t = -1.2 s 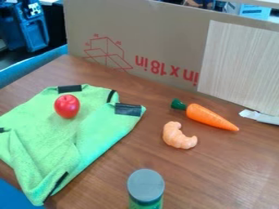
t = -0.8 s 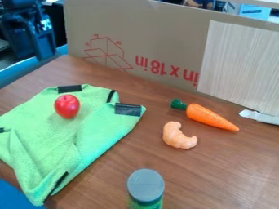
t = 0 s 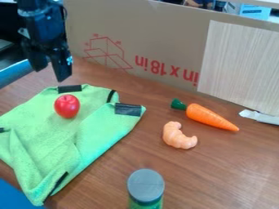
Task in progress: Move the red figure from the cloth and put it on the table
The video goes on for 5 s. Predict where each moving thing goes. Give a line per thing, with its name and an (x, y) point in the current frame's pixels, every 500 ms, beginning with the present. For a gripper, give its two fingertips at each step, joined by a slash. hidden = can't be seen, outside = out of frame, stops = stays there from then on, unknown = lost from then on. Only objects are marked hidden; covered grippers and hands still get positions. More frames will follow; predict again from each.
red toy apple: (67, 106) (67, 106) (67, 106) (67, 106) (67, 104) (68, 102) (67, 103) (71, 106) (93, 110) (114, 115) (137, 127)
green cloth: (62, 134) (62, 134) (62, 134) (62, 134) (62, 134) (62, 134) (62, 134) (63, 134) (69, 139) (74, 144) (77, 147)
black robot gripper: (40, 69)/(64, 80) (45, 84)/(66, 95) (47, 91)/(68, 102) (51, 98)/(71, 107) (57, 94)/(69, 99) (62, 91)/(68, 93) (58, 96)/(72, 100) (59, 102)/(81, 109) (81, 108)/(103, 117) (103, 114)/(125, 125) (126, 126)/(149, 139)

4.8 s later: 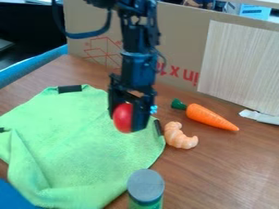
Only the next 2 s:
red toy apple: (127, 118) (152, 140) (173, 154) (178, 156) (181, 157)
black robot gripper: (116, 117)/(139, 130) (141, 138)/(164, 154) (160, 151)/(185, 168) (165, 153)/(192, 172) (168, 154)/(197, 174)

